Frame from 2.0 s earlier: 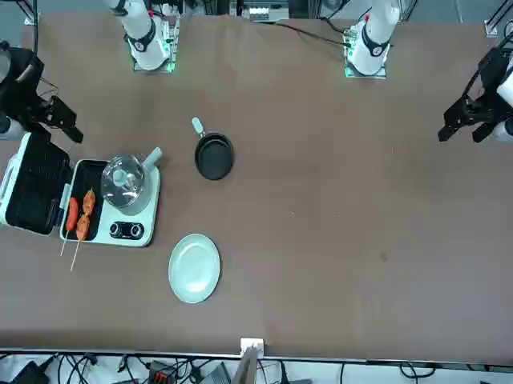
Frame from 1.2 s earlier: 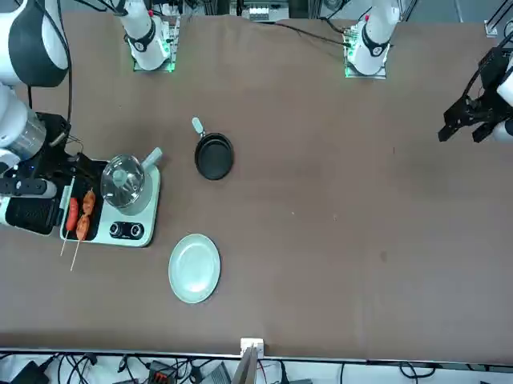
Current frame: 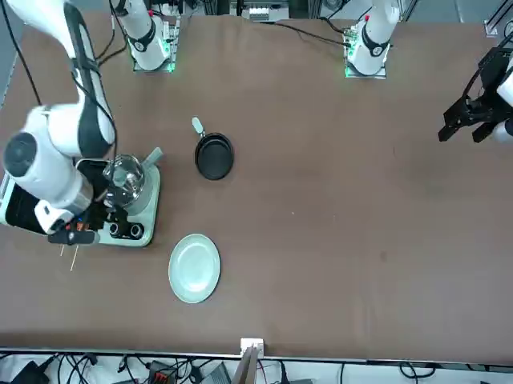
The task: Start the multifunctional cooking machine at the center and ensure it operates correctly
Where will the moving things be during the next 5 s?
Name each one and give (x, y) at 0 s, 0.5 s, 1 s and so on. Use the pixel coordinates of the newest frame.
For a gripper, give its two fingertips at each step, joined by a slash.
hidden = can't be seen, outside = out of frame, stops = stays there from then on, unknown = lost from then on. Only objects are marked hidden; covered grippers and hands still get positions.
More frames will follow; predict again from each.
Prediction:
left gripper: (128, 226)/(107, 226) (142, 233)/(123, 230) (143, 234)/(126, 228) (144, 236)/(128, 227) (145, 236)/(130, 226) (144, 235)/(131, 227) stops

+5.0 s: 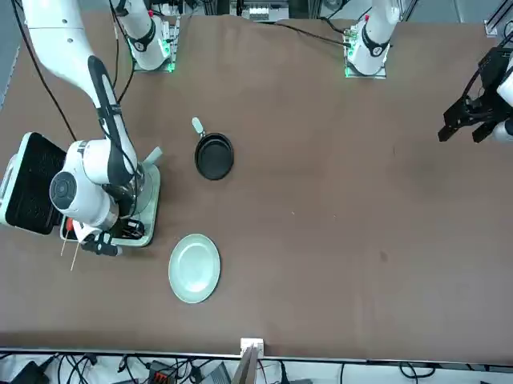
left gripper: (143, 232)/(131, 228) (143, 229)/(131, 230) (143, 226)/(131, 231) (142, 225)/(131, 232) (139, 223)/(131, 232) (139, 223)/(131, 232) (138, 222)/(131, 233) (139, 220)/(128, 234) (128, 222)/(115, 236) (113, 218)/(94, 229) (95, 205)/(70, 212)

